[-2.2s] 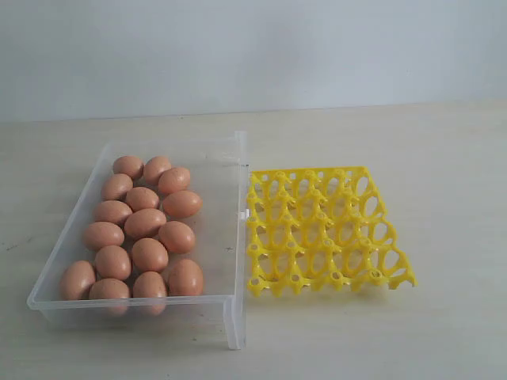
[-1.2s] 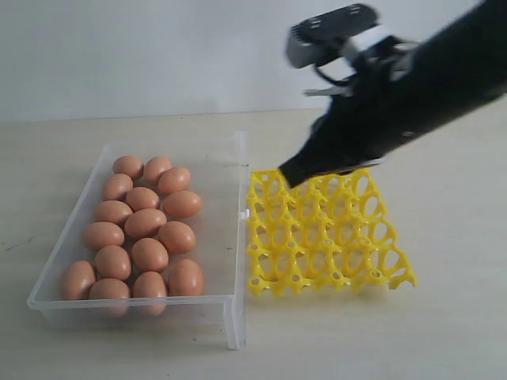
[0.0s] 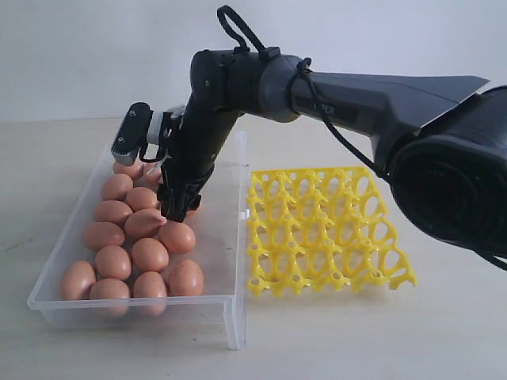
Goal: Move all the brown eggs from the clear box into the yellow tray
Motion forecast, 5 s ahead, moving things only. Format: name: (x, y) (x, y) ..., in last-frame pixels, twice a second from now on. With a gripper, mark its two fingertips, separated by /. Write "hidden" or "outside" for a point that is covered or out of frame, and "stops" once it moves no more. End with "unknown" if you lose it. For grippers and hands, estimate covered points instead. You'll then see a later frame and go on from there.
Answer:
brown egg: (182, 204) hidden hidden (223, 101) (269, 145) (270, 162) (268, 169) hidden (269, 184) stops
robot's right gripper: (169, 215)/(178, 180) (176, 223)/(185, 189) (176, 210)/(188, 186) (216, 118)/(243, 98) (251, 149)/(279, 148) (255, 164)/(282, 160) (251, 176)/(277, 170) (252, 173)/(288, 164) (240, 184)/(277, 162) (167, 225)/(206, 213) (154, 234)/(190, 218)

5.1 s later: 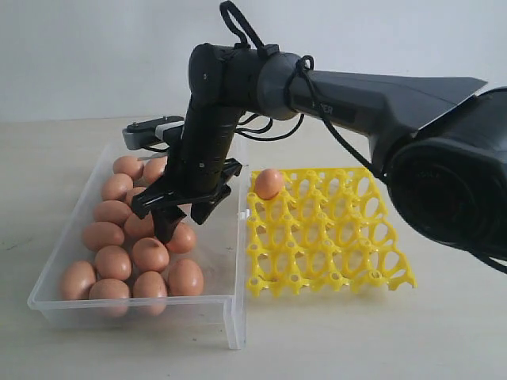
brown egg: (177, 237) (180, 236) (188, 186) hidden hidden (297, 162) (297, 181) stops
robot's right gripper: (161, 237)/(196, 220) (165, 250)/(198, 230) (175, 221)/(199, 202) (234, 142)/(264, 131) (277, 156)/(305, 156) (280, 170)/(307, 166) (296, 158)/(336, 151) (161, 193)/(202, 182) (161, 272)/(199, 252) (175, 290)/(208, 270) (185, 235)/(213, 215)

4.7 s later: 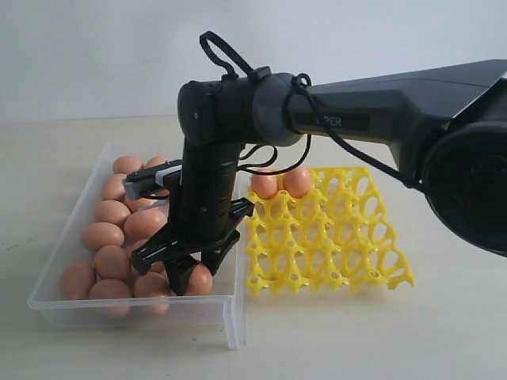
brown egg: (195, 280) hidden (311, 130) (321, 153) (326, 170) (328, 179) stops
robot's right gripper: (177, 292)/(208, 273) (182, 174)/(212, 157) (297, 142)/(327, 133) (312, 166)/(340, 159) (311, 176)/(338, 168) (321, 177)/(356, 165) (266, 151)/(304, 136) (126, 214)/(165, 198) (121, 250)/(159, 231) (139, 266)/(171, 246) (139, 262)/(168, 242)

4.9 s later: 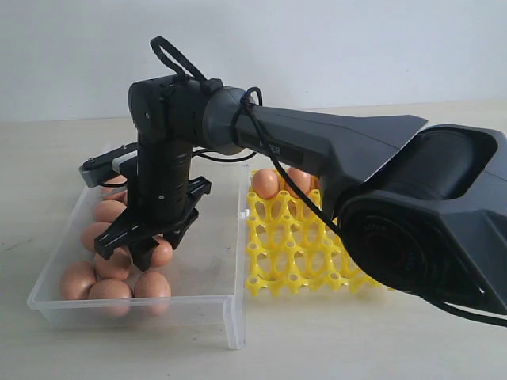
brown egg: (155, 251) hidden (308, 119) (338, 143) (357, 157) (358, 164) (359, 179) (359, 179) (359, 179) hidden hidden
brown egg: (152, 292) (152, 292) (152, 292) (152, 292) (152, 292) (152, 292) (152, 292) (152, 292) (152, 292) (156, 291) (159, 275)
robot's right gripper: (140, 266)/(170, 245) (139, 158)/(170, 137) (292, 137)/(324, 125) (342, 162)/(373, 156) (348, 163)/(378, 158) (342, 176)/(370, 168) (354, 164)/(391, 153) (144, 211)/(185, 201) (123, 281)/(163, 263) (132, 288)/(171, 269) (134, 300)/(168, 281)

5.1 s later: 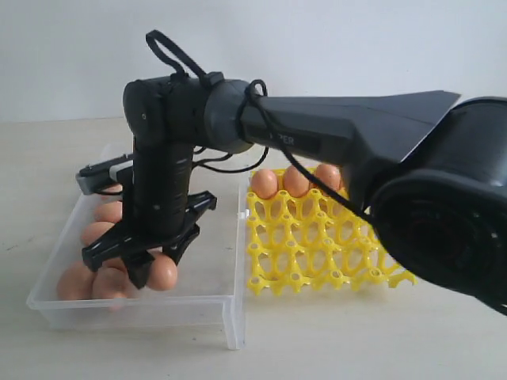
brown egg: (159, 272) hidden (261, 173) (264, 189) (266, 200) (267, 205) stops
brown egg: (116, 259) (124, 253) (124, 253) (123, 253) (123, 253) (123, 253) (123, 253) (123, 253) (124, 253) (157, 224) (197, 187)
robot's right gripper: (136, 283)/(169, 263) (179, 161)/(210, 148) (246, 180)/(275, 171) (248, 190)/(276, 182) (244, 194)/(276, 185) (182, 182)/(225, 174) (101, 214)/(146, 221) (98, 246)/(141, 258) (106, 248)/(146, 262) (109, 243)/(147, 253) (132, 184)/(172, 176)

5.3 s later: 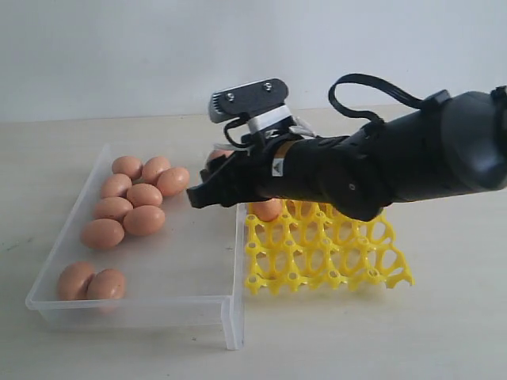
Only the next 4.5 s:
brown egg: (221, 165) (289, 156) (296, 190) (298, 193) (299, 197) stops
robot's right gripper: (201, 179)/(235, 165) (271, 170)/(302, 158) (281, 195)/(309, 179) (282, 197)/(308, 179) (289, 192)/(322, 170) (100, 253)/(153, 246) (84, 278)/(136, 274) (93, 289)/(134, 284) (144, 172)/(180, 161) (290, 158)/(323, 152)

